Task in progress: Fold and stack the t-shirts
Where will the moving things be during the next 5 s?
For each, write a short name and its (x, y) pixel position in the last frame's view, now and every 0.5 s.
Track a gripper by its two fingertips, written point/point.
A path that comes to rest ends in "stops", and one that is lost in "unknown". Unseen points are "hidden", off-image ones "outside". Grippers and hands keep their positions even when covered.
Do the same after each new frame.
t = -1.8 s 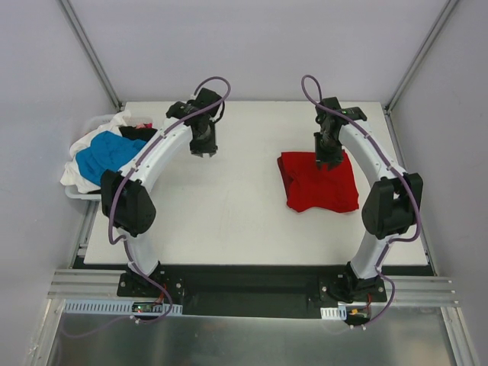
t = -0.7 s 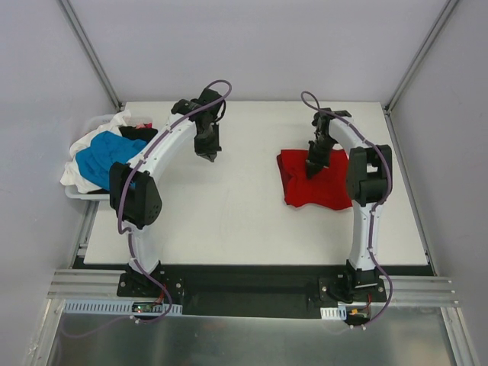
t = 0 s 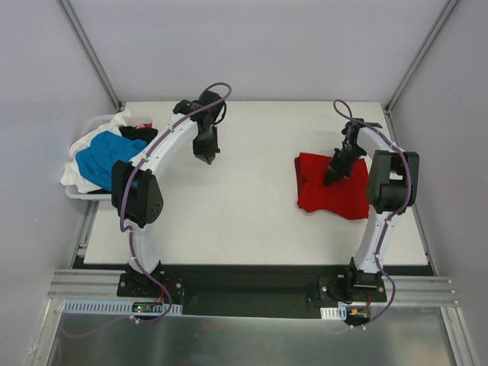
folded red t-shirt: (334, 185) (335, 193) (335, 193) (335, 193) (335, 193) (335, 193) (332, 190) (313, 171) (313, 163) stops
robot's left gripper: (209, 162)/(210, 162) (209, 163)/(210, 163) (209, 163)/(209, 163) (201, 172)/(201, 172) (197, 179)/(197, 179) (196, 175)/(197, 175) (192, 176)/(193, 176) stops
robot's right gripper: (325, 184)/(325, 184) (333, 191)/(333, 191) (332, 177)/(332, 177) (318, 187)/(318, 187) (314, 192)/(314, 192) (342, 175)/(342, 175) (338, 200)/(338, 200) (313, 177)/(313, 177) (323, 168)/(323, 168) (316, 180)/(316, 180) (323, 193)/(323, 193)

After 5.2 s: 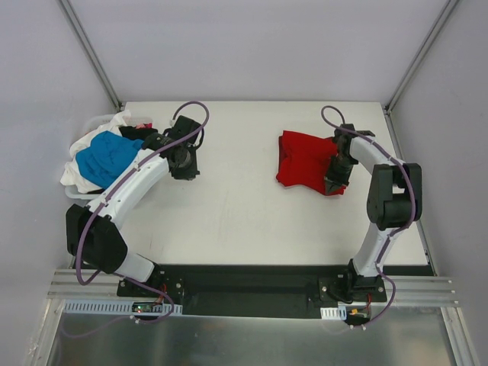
folded red t-shirt: (313, 162) (313, 162) (314, 166) (317, 176) (319, 181) (319, 181) (319, 181) (324, 173) (343, 169) (355, 172) (366, 176)
robot's right gripper: (327, 193)/(327, 193) (326, 183)/(326, 183) (297, 164)/(297, 164) (305, 190)/(305, 190) (308, 177)/(308, 177) (311, 163)/(311, 163) (310, 180)/(310, 180) (312, 168)/(312, 168) (341, 162)/(341, 162) (353, 168)/(353, 168) (367, 174)/(367, 174)

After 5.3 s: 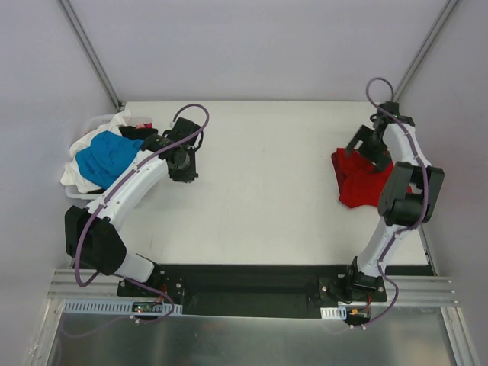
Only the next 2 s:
robot's left gripper: (187, 180)/(189, 179) (189, 173)/(193, 172) (187, 183)/(191, 182) (179, 185)/(184, 185) (167, 182)/(173, 180)
robot's right gripper: (348, 158)/(370, 172) (289, 183)/(314, 186) (291, 201)/(319, 197) (286, 200)/(314, 194) (287, 198)/(316, 192)

